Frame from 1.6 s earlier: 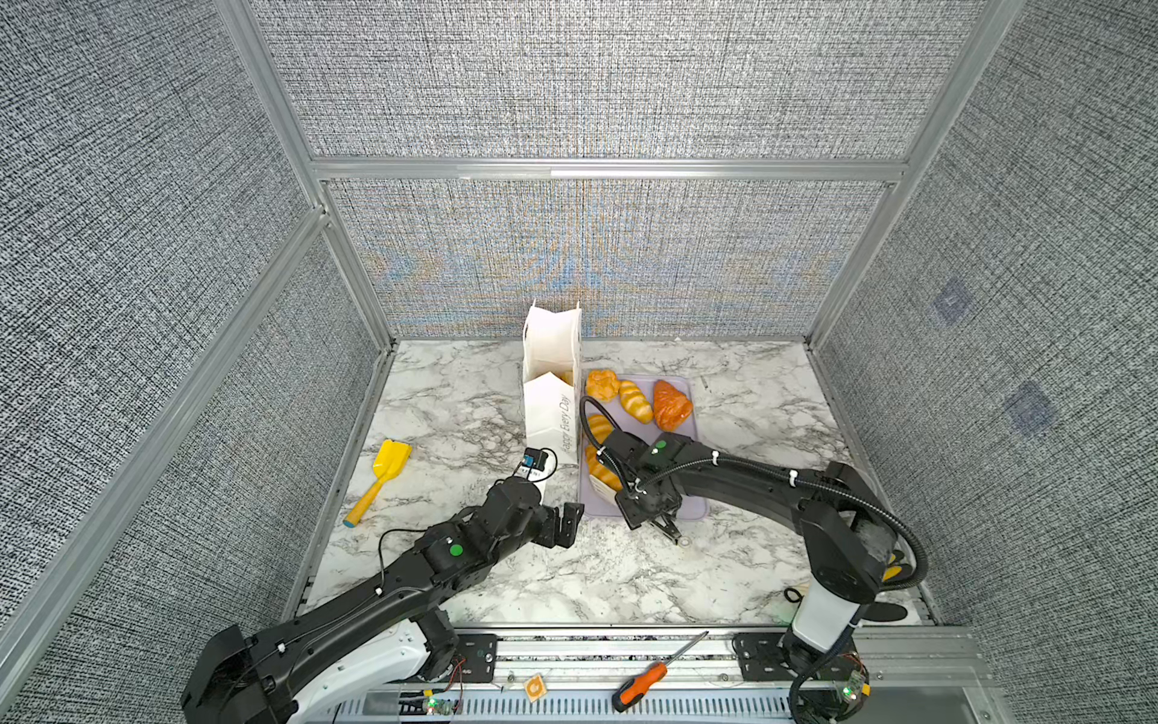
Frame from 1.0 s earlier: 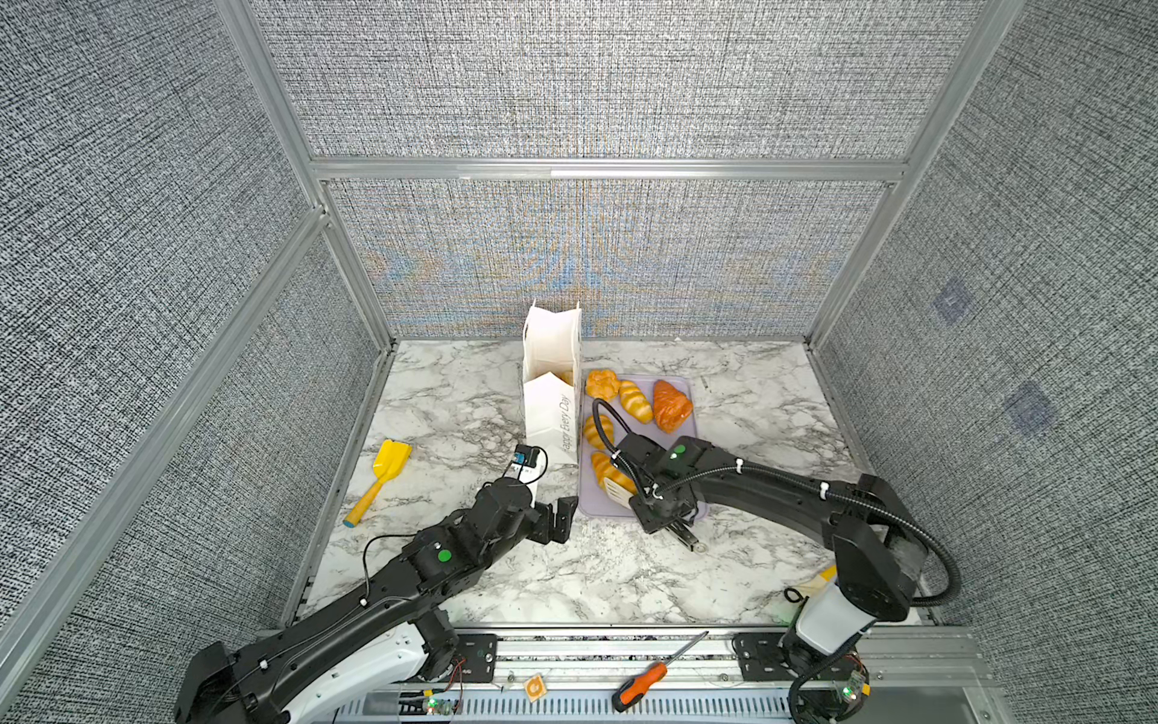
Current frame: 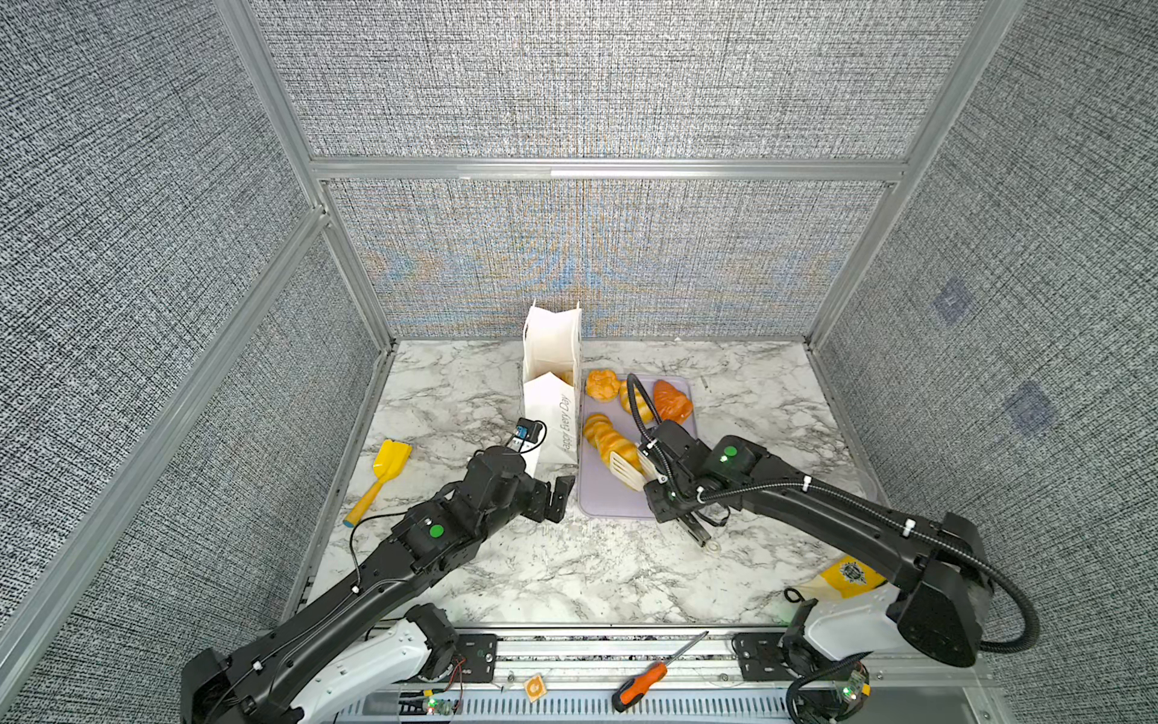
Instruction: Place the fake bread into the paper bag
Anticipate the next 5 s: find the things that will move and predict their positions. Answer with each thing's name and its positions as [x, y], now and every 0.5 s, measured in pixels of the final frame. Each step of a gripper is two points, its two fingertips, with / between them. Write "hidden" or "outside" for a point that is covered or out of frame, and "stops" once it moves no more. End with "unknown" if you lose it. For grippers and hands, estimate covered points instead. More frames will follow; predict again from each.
large golden croissant: [617, 451] [607, 426] [597, 401] [576, 374] [553, 346] [554, 324] [552, 318] [552, 313] [559, 315] [563, 320] [554, 371]
left gripper: [575, 480]/[570, 476] [559, 461]/[553, 457] [542, 442]/[537, 438] [536, 436]/[530, 432] [531, 433]/[526, 430] [525, 422]/[519, 420] stops
right gripper: [612, 456]/[639, 447] [602, 432]/[631, 423] [593, 408]/[624, 399] [571, 381]/[602, 373] [546, 353]/[577, 346] [548, 331]/[579, 326] [545, 326]/[577, 321] [545, 322]/[577, 317] [545, 327]/[585, 319] [546, 333]/[590, 324] [545, 337]/[593, 324]

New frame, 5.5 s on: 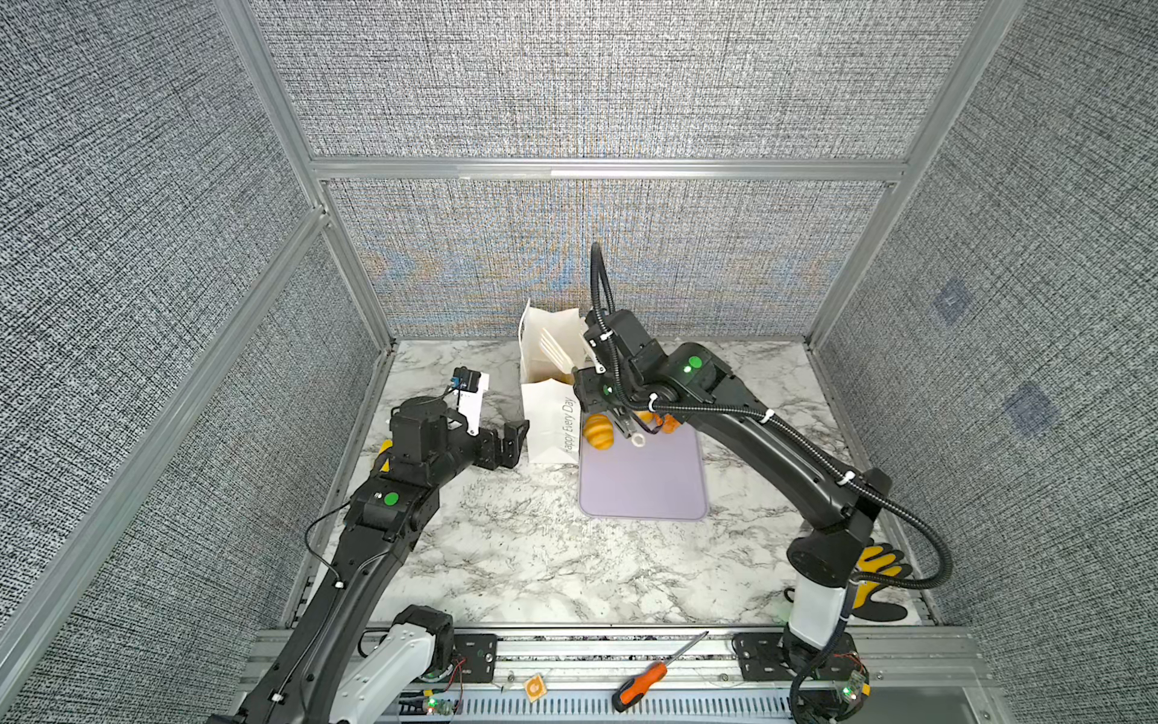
round striped bun: [599, 431] [599, 431] [599, 431] [599, 431] [599, 431] [599, 431] [599, 431] [602, 432] [611, 439] [618, 448] [617, 448]
left gripper: [528, 424]/[523, 420] [527, 426]/[521, 423] [534, 434]/[528, 431] [543, 445]/[538, 441] [548, 455]/[543, 451] [550, 461]/[544, 457] [549, 464]/[543, 460] [548, 464]/[542, 461] [547, 464]/[542, 460] [550, 467]/[545, 463] [554, 471]/[549, 467]
right gripper: [541, 333]/[590, 320] [540, 332]/[587, 317] [571, 349]/[615, 335] [603, 383]/[646, 368] [607, 412]/[649, 396] [598, 425]/[638, 410] [587, 423]/[623, 413] [588, 425]/[619, 417] [600, 436]/[627, 428] stops

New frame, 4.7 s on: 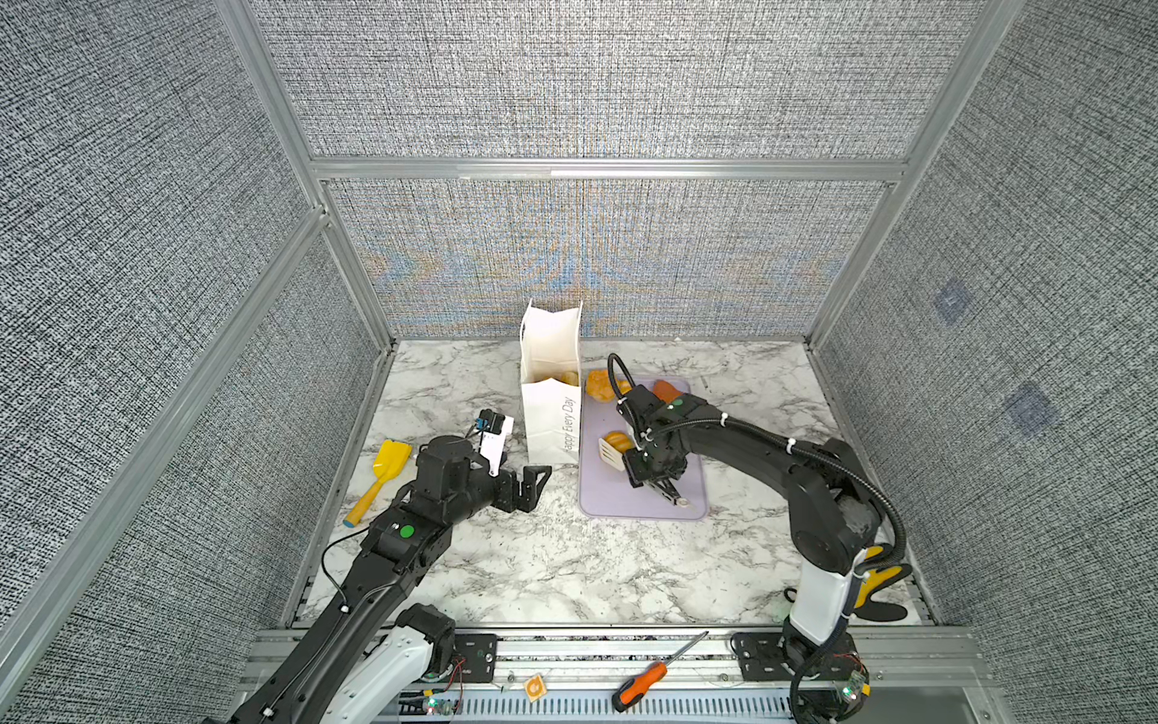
round striped bun: [617, 447] [617, 449] [622, 442] [619, 421] [605, 401] [580, 378] [558, 350] [548, 337] [546, 367] [550, 380] [550, 378]
left gripper: [552, 469]/[546, 465] [555, 472]/[550, 469] [555, 469]/[550, 465] [553, 454]/[548, 450] [549, 439]/[544, 435] [541, 429]/[535, 426] [531, 430]/[525, 427] [527, 433]/[521, 431] [527, 433]/[521, 431] [536, 436]/[530, 433] [541, 443]/[536, 440]
right gripper: [601, 442]/[630, 436] [603, 440]/[630, 434] [608, 433]/[633, 427] [605, 410]/[631, 403] [592, 389]/[620, 381] [567, 367]/[597, 358] [544, 339]/[575, 331] [532, 326]/[563, 319] [530, 324]/[572, 319] [527, 326]/[570, 319] [561, 335]/[604, 319]

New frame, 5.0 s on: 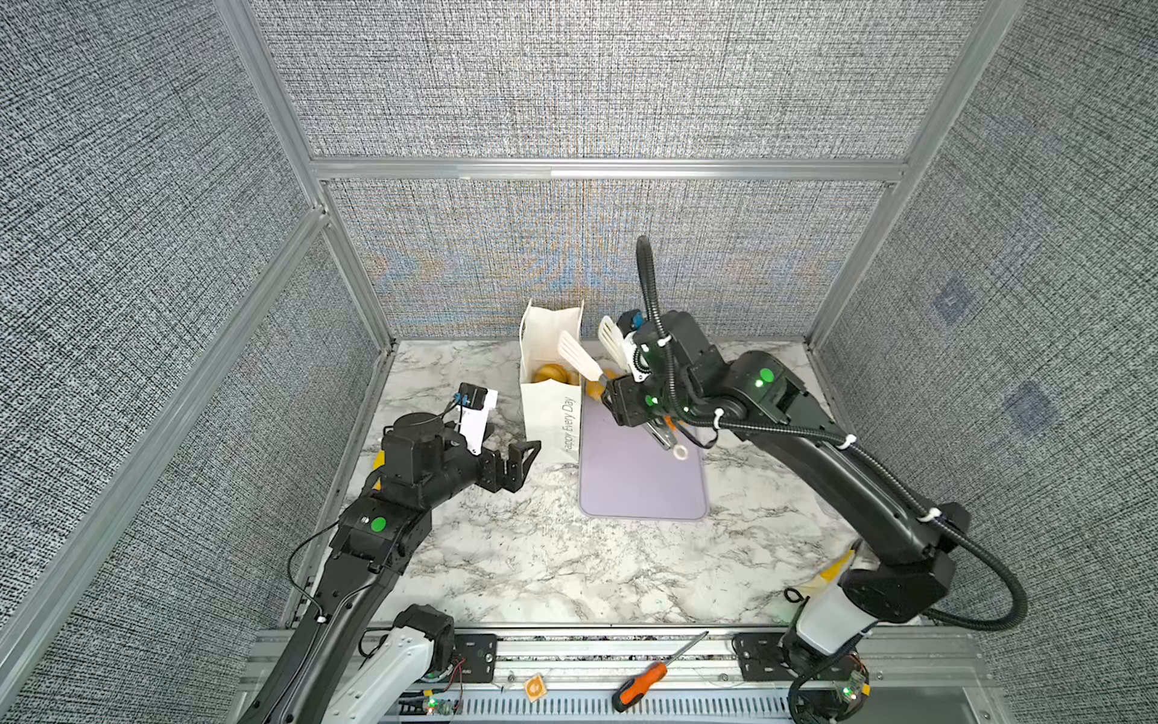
left gripper: [541, 443]/[536, 440] [557, 453]/[552, 449] [570, 465]/[565, 462] [576, 470]/[570, 467] stops
right gripper: [561, 335]/[604, 319] [610, 358]/[655, 344] [639, 389]/[682, 375] [640, 400]/[680, 386] [624, 397]/[656, 386] [622, 396]/[651, 387] [622, 404]/[650, 393] [622, 411]/[648, 399] [615, 407]/[642, 398] [613, 402]/[641, 395] [621, 411]/[644, 402]

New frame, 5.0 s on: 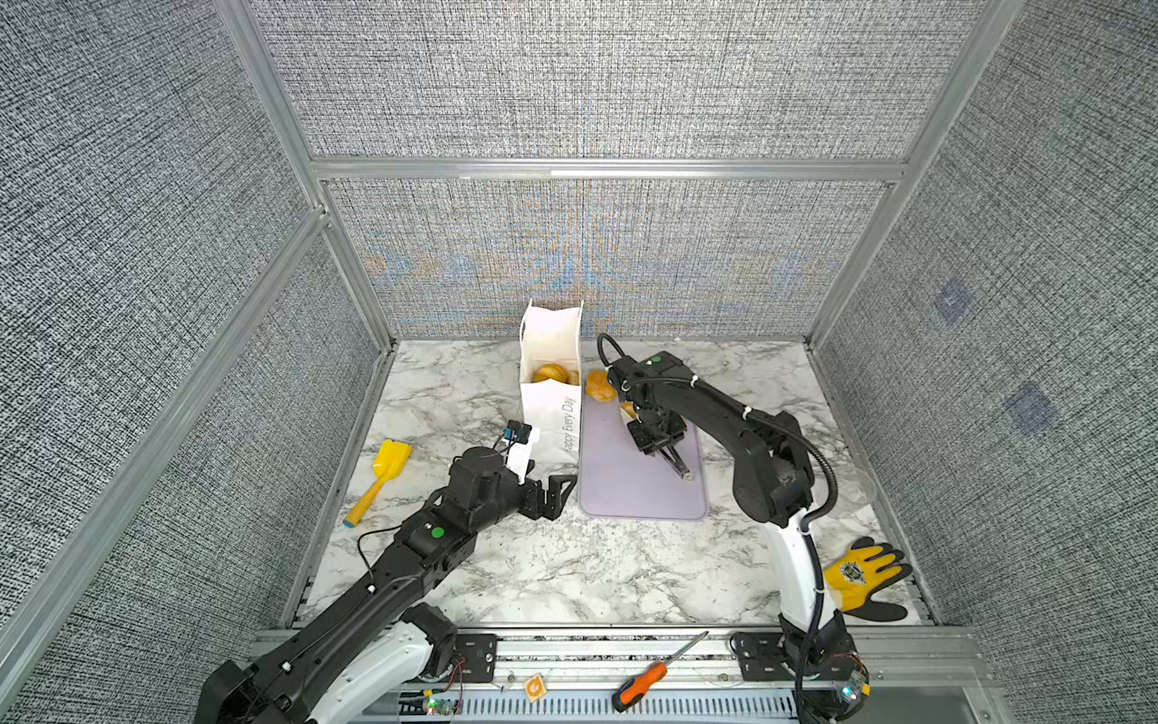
long striped bread roll: [633, 414] [637, 435] [639, 442] [640, 439] [638, 427] [634, 409] [630, 391] [596, 373] [560, 353] [546, 329] [547, 331]
left gripper: [577, 478]/[572, 474] [577, 478]/[572, 474] [577, 478]/[572, 474] [577, 479]/[572, 475] [576, 473]/[570, 469] [573, 461]/[568, 458] [570, 449]/[565, 447] [558, 436]/[553, 434] [543, 425]/[538, 423] [528, 424]/[522, 422] [526, 425]/[520, 423]
right gripper: [621, 411]/[644, 402] [622, 434]/[647, 424] [622, 440]/[648, 432] [625, 434]/[649, 428] [624, 422]/[648, 416] [621, 407]/[646, 401] [618, 392]/[645, 385] [585, 377]/[613, 368] [551, 360]/[578, 350] [535, 335]/[564, 328] [534, 335]/[563, 328]

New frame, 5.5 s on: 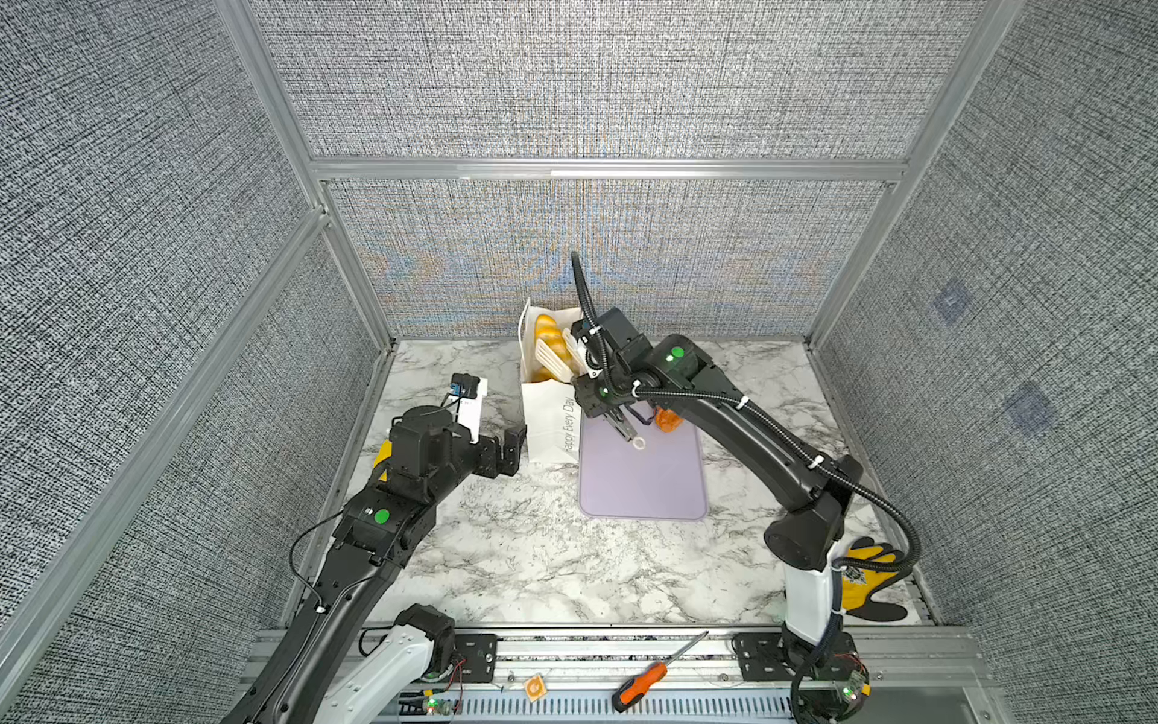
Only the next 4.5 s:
orange triangular pastry: [671, 405] [671, 405] [671, 405] [671, 405] [671, 405] hidden hidden [657, 431] stops
left gripper: [527, 427]/[521, 425] [531, 431]/[525, 429] [536, 436]/[530, 434] [545, 444]/[539, 440] [564, 458]/[558, 456] stops
right gripper: [537, 342]/[566, 333] [544, 339]/[577, 327] [562, 342]/[599, 328] [624, 368]/[664, 356] [653, 399]/[687, 385] [650, 413]/[682, 398] [646, 423]/[675, 409] [644, 434]/[669, 420] stops

